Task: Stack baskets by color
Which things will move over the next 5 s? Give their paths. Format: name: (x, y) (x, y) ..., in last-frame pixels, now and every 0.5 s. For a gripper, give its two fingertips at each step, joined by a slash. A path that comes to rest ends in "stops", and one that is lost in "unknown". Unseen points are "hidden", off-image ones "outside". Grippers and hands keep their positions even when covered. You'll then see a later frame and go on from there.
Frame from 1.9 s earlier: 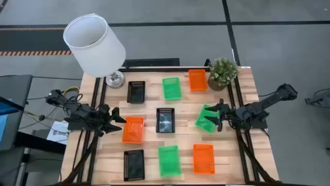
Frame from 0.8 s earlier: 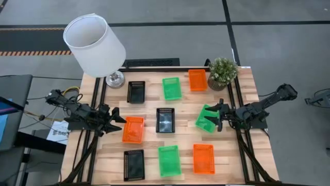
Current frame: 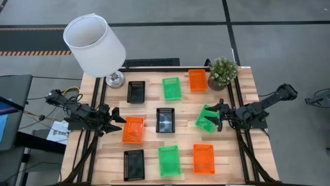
robot's left gripper: (126, 123)/(122, 129) (126, 123)/(122, 129) (126, 122)/(122, 129) (127, 119)/(123, 126) (126, 107)/(125, 111) (122, 100)/(120, 102) (115, 93)/(109, 95) (109, 88)/(102, 90) (107, 89)/(98, 90) (113, 91)/(106, 92) (115, 86)/(112, 89)
robot's right gripper: (204, 117)/(205, 109) (204, 117)/(205, 109) (204, 117)/(205, 109) (204, 117)/(205, 109) (204, 117)/(205, 109) (204, 117)/(205, 109) (204, 117)/(205, 108) (205, 113)/(205, 108) (208, 107)/(206, 104) (210, 102)/(207, 102) (211, 101)/(210, 99)

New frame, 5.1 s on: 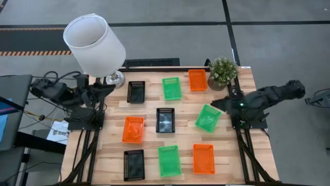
green plastic basket: (208, 118) (208, 118) (207, 118) (203, 117) (198, 116) stops
robot's right gripper: (210, 105)/(212, 103) (212, 125)/(220, 125) (213, 123)/(221, 125) (210, 119)/(211, 119) (204, 117)/(206, 117) (200, 116)/(205, 116) (198, 109)/(205, 107) (185, 101)/(191, 99) (177, 94)/(184, 93) (180, 92)/(186, 90) (178, 91)/(184, 89)

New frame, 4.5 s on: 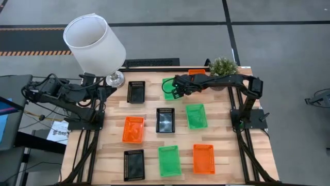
green plastic basket: (172, 88) (172, 88) (172, 88) (172, 88) (171, 88) (170, 85) (179, 89) (196, 112) (197, 113) (196, 112) (195, 115)
robot's left gripper: (112, 87)/(117, 88) (112, 86)/(117, 87) (112, 86)/(117, 88) (113, 87)/(118, 88) (113, 87)/(118, 88) (113, 86)/(118, 88) (117, 71)/(119, 74) (131, 75)/(132, 80) (140, 83)/(142, 86) (141, 80)/(144, 83) (141, 77)/(143, 80)
robot's right gripper: (180, 92)/(186, 90) (178, 91)/(184, 89) (177, 91)/(183, 89) (177, 94)/(183, 92) (179, 95)/(180, 94) (176, 84)/(176, 84) (194, 98)/(194, 98) (211, 121)/(211, 121) (207, 118)/(207, 117) (205, 118)/(205, 118) (205, 120)/(205, 120)

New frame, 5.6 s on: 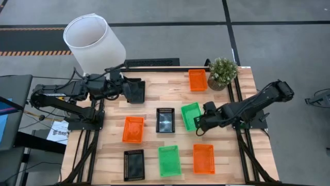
orange plastic basket: (197, 80) (197, 80) (197, 80) (198, 81) (199, 82) (200, 84) (194, 87) (164, 106) (145, 121) (140, 121) (139, 123)
robot's left gripper: (140, 79)/(144, 82) (137, 83)/(142, 85) (134, 86)/(140, 88) (130, 83)/(136, 86) (130, 83)/(136, 85) (130, 83)/(136, 85) (127, 85)/(132, 86) (114, 82)/(117, 83) (104, 84)/(106, 86) stops
robot's right gripper: (200, 119)/(206, 117) (200, 112)/(206, 110) (192, 91)/(198, 88) (190, 91)/(196, 88) (187, 89)/(193, 87) (192, 93)/(193, 92) (180, 89)/(180, 88) (155, 104)/(155, 104) (136, 128)/(136, 128) (130, 134)/(130, 133) (129, 137)/(129, 137)

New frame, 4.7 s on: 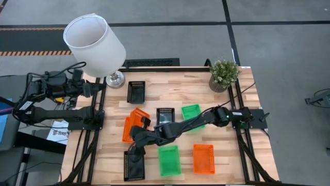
orange plastic basket: (139, 121) (139, 123) (139, 126) (138, 128) stops
black plastic basket: (136, 92) (136, 92) (136, 92) (136, 92) (136, 92) (136, 92) (139, 93) (142, 89) (153, 83) (170, 96) (167, 116)
robot's right gripper: (129, 135)/(129, 135) (130, 138)/(130, 138) (131, 139)/(132, 136) (131, 137)/(133, 131) (135, 112)/(138, 106) (137, 103)/(139, 96) (139, 108)/(140, 101) (142, 107)/(142, 106) (150, 88)/(150, 88) (166, 112)/(166, 112) (166, 129)/(166, 129)

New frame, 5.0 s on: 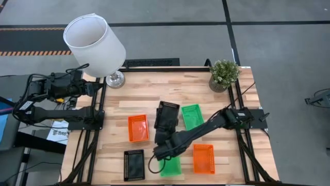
black plastic basket: (167, 116) (164, 118) (170, 113) (173, 112) (170, 114) (167, 116) stops
robot's right gripper: (166, 129)/(166, 129) (166, 131)/(166, 131) (177, 126)/(177, 126) (170, 126)/(170, 126) (167, 131)/(167, 130) (167, 130)/(167, 129) (170, 131)/(170, 125) (178, 144)/(183, 136) (198, 156)/(206, 153) (201, 155)/(209, 153) (192, 156)/(200, 154)

